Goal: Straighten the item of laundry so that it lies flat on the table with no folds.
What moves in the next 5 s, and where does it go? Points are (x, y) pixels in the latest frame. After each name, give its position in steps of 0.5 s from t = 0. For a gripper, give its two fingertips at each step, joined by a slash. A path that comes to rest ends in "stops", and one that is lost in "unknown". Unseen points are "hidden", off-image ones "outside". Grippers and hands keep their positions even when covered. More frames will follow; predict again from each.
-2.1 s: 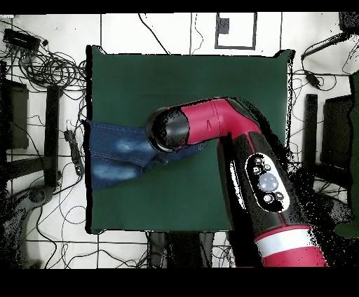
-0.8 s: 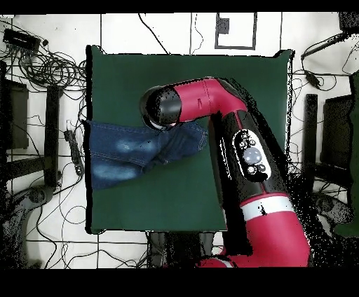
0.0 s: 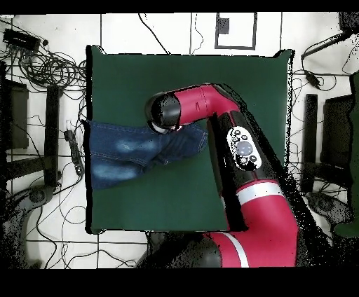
gripper: (170, 117)/(179, 124) (170, 118)/(178, 125) (168, 113)/(177, 121) (169, 116)/(178, 124) (169, 131)/(178, 138) (169, 134)/(177, 142) (168, 133)/(177, 141) (171, 129)/(180, 137) (174, 123)/(182, 131) (178, 119)/(186, 128) (181, 114)/(190, 122)

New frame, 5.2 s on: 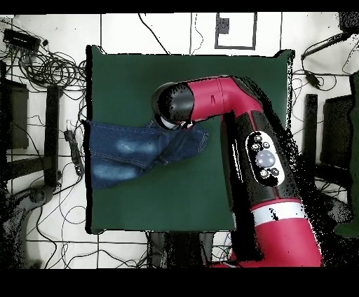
gripper: (181, 113)/(190, 121) (178, 122)/(187, 130) (173, 130)/(182, 138) (175, 126)/(183, 134) (177, 120)/(186, 128) (176, 122)/(184, 129) (175, 119)/(183, 127) (176, 122)/(181, 126) (179, 126)/(179, 126) (177, 128)/(177, 128) (173, 137)/(173, 137)

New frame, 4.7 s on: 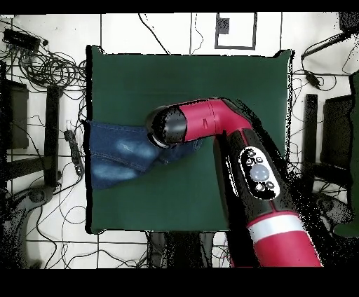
blue jeans: (139, 150) (136, 151) (131, 155) (127, 168) (124, 178) (124, 177) (125, 174) (126, 173) (126, 171) (127, 168) (128, 165)
gripper: (176, 131)/(176, 131) (171, 141)/(171, 141) (167, 157)/(167, 157) (149, 178)/(149, 178) (136, 199)/(136, 199) (142, 203)/(142, 203) (153, 199)/(153, 199) (153, 195)/(153, 195) (155, 181)/(155, 181) (159, 163)/(159, 163) (161, 152)/(161, 152)

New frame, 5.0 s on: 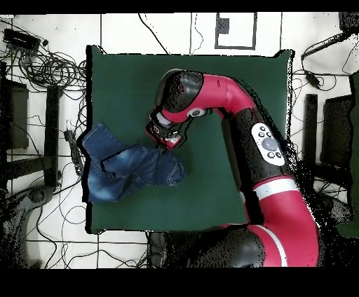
blue jeans: (128, 165) (130, 162) (133, 158) stops
gripper: (161, 152)/(161, 152) (161, 144)/(161, 144) (172, 138)/(172, 138) (171, 133)/(171, 133) (169, 129)/(169, 129) (165, 124)/(175, 131) (167, 123)/(176, 130) (169, 123)/(180, 130) (168, 123)/(181, 132) (170, 124)/(182, 132) (171, 128)/(183, 136)

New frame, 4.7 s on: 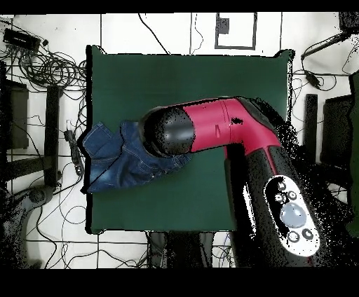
gripper: (171, 127)/(182, 134) (171, 128)/(182, 135) (170, 130)/(181, 137) (178, 125)/(188, 132) (191, 126)/(200, 133) (187, 128)/(196, 134) (173, 121)/(183, 128) (169, 125)/(179, 131) (172, 127)/(182, 133) (169, 135)/(179, 140) (172, 147)/(182, 151)

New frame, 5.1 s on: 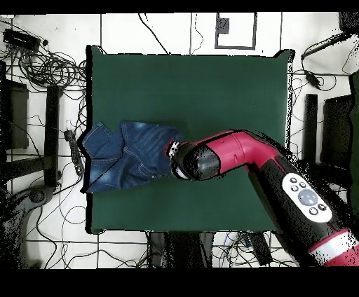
gripper: (174, 149)/(184, 153) (179, 156)/(190, 160) (170, 157)/(181, 160) (164, 157)/(175, 159) (167, 158)/(178, 160) (175, 157)/(186, 160) (174, 157)/(184, 160) (165, 160)/(176, 162) (156, 164)/(167, 166) (160, 166)/(160, 166) (160, 166)/(160, 166)

